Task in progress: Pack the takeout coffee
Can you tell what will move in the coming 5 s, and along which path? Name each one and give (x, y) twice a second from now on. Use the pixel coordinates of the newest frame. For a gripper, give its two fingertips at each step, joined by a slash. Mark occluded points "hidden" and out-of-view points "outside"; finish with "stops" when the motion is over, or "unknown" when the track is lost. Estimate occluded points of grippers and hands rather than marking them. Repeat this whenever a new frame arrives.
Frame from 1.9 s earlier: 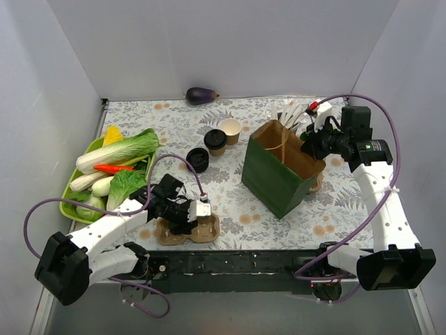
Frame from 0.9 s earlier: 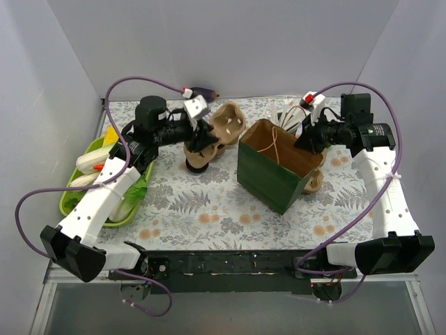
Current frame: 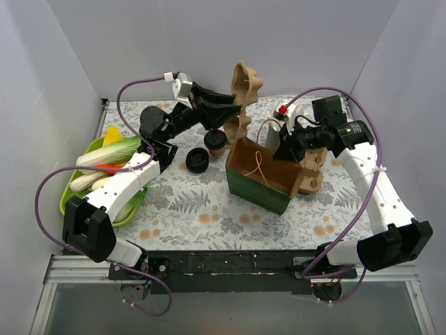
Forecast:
green paper bag: (264, 175) (258, 181) (259, 180) (260, 172) (261, 172) (259, 171) (258, 171) (256, 171) (253, 171) stops
cardboard cup carrier: (242, 102) (250, 116) (253, 132) (256, 113) (267, 96) (276, 107) (281, 123) (285, 137) (280, 136) (274, 140) (269, 136)
robot's left gripper: (236, 98)/(240, 105) (246, 113)/(248, 119) (249, 128)/(251, 134) (252, 109)/(255, 117) (260, 92)/(264, 101) (278, 105)/(280, 114) (290, 124)/(290, 133) (285, 132)/(286, 141) (279, 130)/(281, 139) (272, 134)/(274, 143) (270, 127)/(273, 136)
robot's right gripper: (273, 156)/(273, 156) (271, 154)/(271, 154) (279, 142)/(284, 136) (277, 136)/(277, 136) (280, 131)/(281, 130) (310, 125)/(314, 123) (310, 132)/(314, 130) (300, 136)/(307, 134) (285, 146)/(292, 144) (288, 150)/(294, 149) (289, 150)/(293, 150)

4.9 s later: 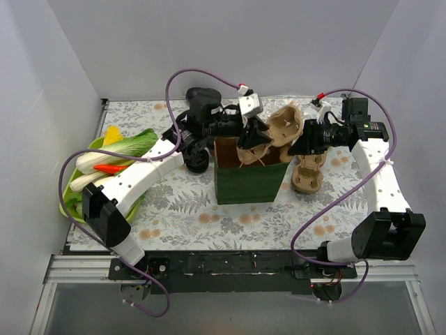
green paper bag: (250, 171) (250, 172) (249, 172) (247, 173) (245, 175) (242, 176) (235, 178) (223, 182) (218, 185) (212, 187) (209, 191)
cardboard cup carrier: (270, 135) (263, 141) (259, 144) (258, 146) (258, 150) (255, 151) (247, 152) (234, 154) (222, 163) (212, 171) (209, 179)
robot's left gripper: (270, 130)/(272, 139) (265, 136)/(267, 144) (261, 137)/(262, 146) (261, 140)/(263, 148) (261, 148)/(261, 156) (256, 147)/(258, 155) (249, 148)/(252, 156) (236, 148)/(239, 156) (224, 150)/(228, 158) (214, 168)/(218, 176) (214, 177)/(217, 184)
robot's right gripper: (289, 151)/(293, 150) (288, 149)/(292, 149) (289, 146)/(291, 146) (289, 141)/(291, 140) (287, 140)/(290, 140) (287, 143)/(290, 143) (285, 144)/(290, 143) (280, 146)/(284, 145) (272, 150)/(277, 148) (269, 151)/(273, 149) (269, 151)/(273, 149)

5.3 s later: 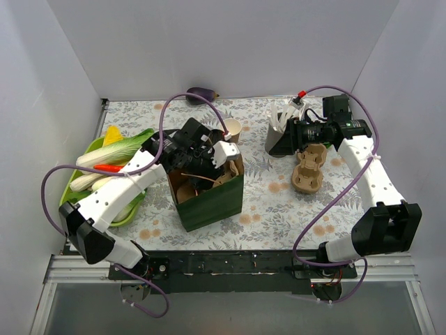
green paper bag: (207, 193) (204, 197) (205, 198) (205, 197) (204, 194) (204, 192) (209, 190) (236, 190) (240, 192) (249, 187) (257, 183)
cardboard cup carrier: (207, 184) (204, 194) (205, 199) hidden hidden hidden hidden (229, 194) (234, 199) hidden hidden
robot's left gripper: (208, 181)/(211, 188) (204, 191)/(207, 198) (208, 192)/(211, 199) (207, 192)/(211, 202) (213, 170)/(219, 193) (221, 136)/(233, 162) (189, 86)/(215, 111) (187, 87)/(214, 110) (193, 117)/(217, 140) (190, 108)/(214, 126) (204, 116)/(224, 129)
robot's right gripper: (269, 152)/(274, 149) (268, 156)/(273, 153) (269, 156)/(274, 153) (269, 155)/(275, 153) (267, 154)/(271, 149) (244, 149)/(251, 142) (232, 162)/(237, 157) (255, 151)/(255, 151) (264, 163)/(264, 163) (286, 154)/(286, 154) (289, 163)/(291, 162)

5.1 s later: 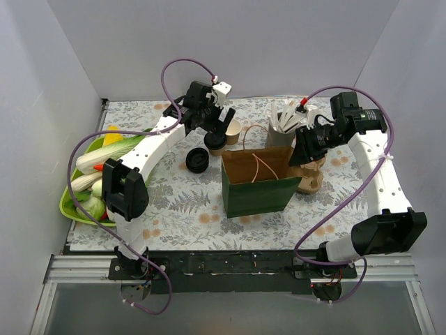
coffee cup with black lid: (215, 142) (215, 142) (215, 142) (215, 142) (215, 143) (215, 146) (208, 159) (202, 171) (191, 192) (191, 199) (192, 200)
robot's left gripper: (206, 119)/(226, 130) (207, 126)/(227, 134) (205, 131)/(225, 139) (206, 130)/(224, 137) (208, 134)/(225, 140) (210, 135)/(225, 141) (202, 134)/(217, 141) (197, 158)/(207, 169) (187, 182)/(194, 197) (187, 182)/(195, 199) (187, 186)/(195, 204)
robot's right gripper: (289, 164)/(293, 162) (286, 165)/(298, 160) (287, 164)/(299, 158) (286, 163)/(298, 158) (286, 163)/(298, 158) (286, 162)/(298, 157) (284, 161)/(296, 156) (283, 160)/(295, 155) stops

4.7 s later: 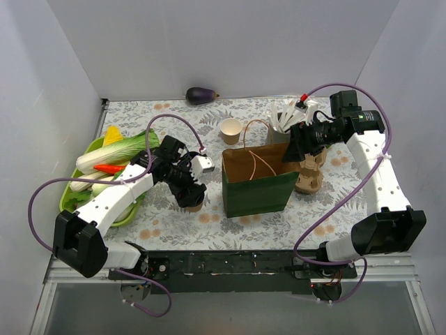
green paper bag: (259, 180) (259, 180) (259, 180) (259, 180) (259, 180) (259, 180) (259, 180) (258, 180) (258, 181) (259, 183) (264, 196)
coffee cup with black lid: (192, 200) (192, 200) (192, 200) (192, 200) (192, 200) (193, 192) (205, 141) (218, 127) (226, 139) (234, 149) (239, 145)
robot's left gripper: (186, 185)/(195, 204) (187, 184)/(196, 201) (188, 182)/(196, 200) (188, 185)/(196, 202) (188, 187)/(194, 203) (186, 184)/(193, 200) (192, 125)/(205, 142) (211, 109)/(220, 127) (220, 136)/(225, 154) (219, 132)/(225, 151) (222, 126)/(228, 146)
robot's right gripper: (282, 159)/(294, 153) (282, 159)/(293, 153) (281, 160)/(293, 154) (281, 160)/(292, 154) (281, 160)/(292, 154) (282, 154)/(296, 147) (284, 131)/(292, 119) (276, 164)/(279, 152) (267, 168)/(270, 157) (262, 167)/(263, 160) (266, 174)/(266, 174)

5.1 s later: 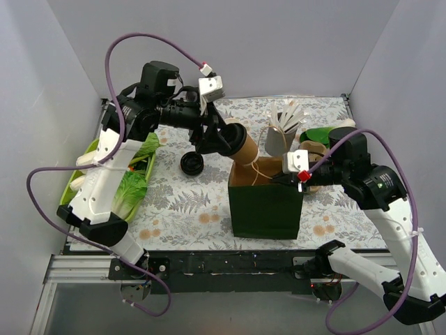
green paper bag: (266, 199) (268, 206) (270, 207) (270, 207) (269, 206) (267, 203) (263, 205) (259, 206) (253, 197) (249, 196) (245, 200)
coffee cup with black lid: (240, 144) (251, 160) (258, 173) (263, 183) (265, 187) hidden hidden hidden hidden hidden hidden
robot's left gripper: (228, 128)/(232, 148) (245, 149)/(245, 167) (250, 151)/(248, 168) (258, 164)/(255, 182) (264, 175)/(260, 194) (256, 179)/(252, 198) (245, 177)/(241, 198) (243, 179)/(239, 200) (239, 168)/(239, 190) (242, 183)/(239, 204) (241, 186)/(236, 207)
robot's right gripper: (268, 179)/(268, 179) (268, 188)/(268, 188) (271, 201)/(271, 201) (271, 202)/(271, 202) (282, 193)/(282, 182) (286, 181)/(294, 163) (277, 183)/(284, 167) (273, 185)/(277, 176) (270, 171)/(270, 171) (268, 181)/(268, 181) (268, 181)/(268, 181)

